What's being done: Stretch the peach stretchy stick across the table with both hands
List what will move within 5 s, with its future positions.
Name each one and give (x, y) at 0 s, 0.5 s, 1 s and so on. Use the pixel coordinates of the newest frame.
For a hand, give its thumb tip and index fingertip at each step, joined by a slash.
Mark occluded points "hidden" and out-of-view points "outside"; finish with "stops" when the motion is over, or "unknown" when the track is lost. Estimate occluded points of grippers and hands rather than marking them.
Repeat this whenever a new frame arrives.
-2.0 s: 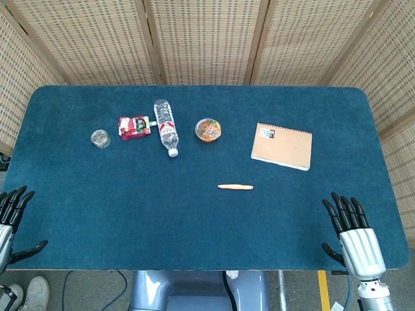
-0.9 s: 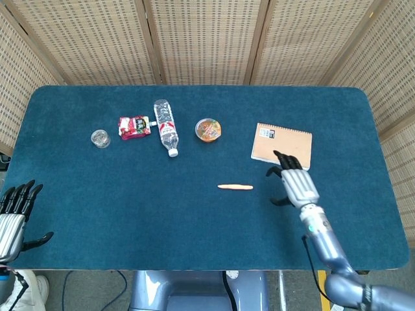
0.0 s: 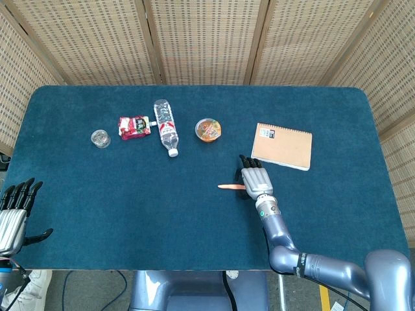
peach stretchy stick: (235, 187) (235, 187) (236, 187) (234, 185) (216, 183) (191, 181) (178, 182) (178, 182) (181, 181) (184, 181) (187, 181)
left robot hand: (53, 229)/(43, 182) (54, 229)/(43, 181) (53, 229)/(42, 181) (53, 228)/(42, 181) (54, 216)/(48, 167) (75, 189)/(79, 149) (118, 177)/(132, 154) (150, 185)/(164, 166) (164, 187)/(176, 171) (173, 186)/(183, 171) (181, 185)/(191, 173)
right robot hand: (241, 194)/(237, 181) (241, 192)/(237, 183) (242, 191)/(239, 183) (241, 189)/(240, 184) (223, 187)/(222, 181) (198, 186)/(197, 179) (185, 187)/(184, 180) (185, 186)/(184, 180) (188, 185)/(188, 179) (191, 185)/(190, 179) (193, 184)/(193, 179)

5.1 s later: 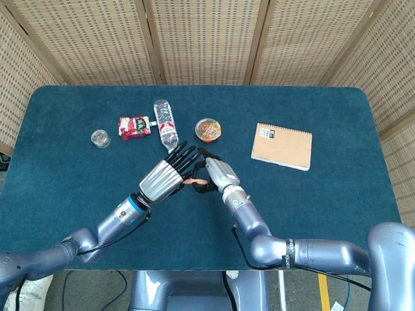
peach stretchy stick: (188, 181) (189, 181) (189, 182) (190, 183) (191, 182) (191, 176) (189, 167) (176, 152) (169, 142) (170, 139) (177, 148)
left robot hand: (184, 185)/(193, 173) (185, 185)/(194, 173) (187, 185)/(195, 174) (187, 186)/(195, 177) (185, 186)/(191, 178) (173, 179)/(178, 172) (154, 167)/(158, 161) (107, 146)/(107, 138) (60, 132)/(58, 125) (18, 125)/(16, 117) (0, 122)/(0, 111)
right robot hand: (194, 184)/(194, 179) (195, 185)/(195, 179) (196, 185)/(196, 179) (197, 185)/(197, 179) (200, 184)/(200, 179) (210, 181)/(210, 175) (224, 176)/(225, 171) (250, 171)/(251, 165) (285, 166)/(286, 160) (329, 167)/(331, 161) (365, 187)/(367, 181)

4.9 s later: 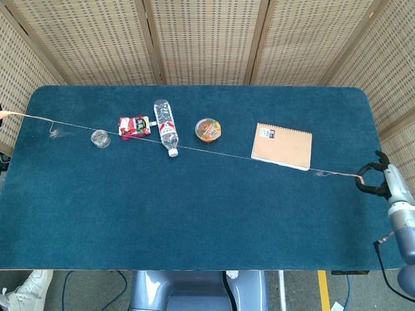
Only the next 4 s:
peach stretchy stick: (174, 146) (187, 154) (196, 158) (206, 160) (213, 158) (194, 153) (122, 150) (113, 148) (91, 135)
left robot hand: (0, 122)/(0, 111) outside outside outside (5, 76)/(2, 65) outside outside outside (27, 99)/(21, 91)
right robot hand: (357, 180)/(359, 174) (390, 205)/(391, 198) outside outside outside outside outside outside (360, 191)/(359, 185)

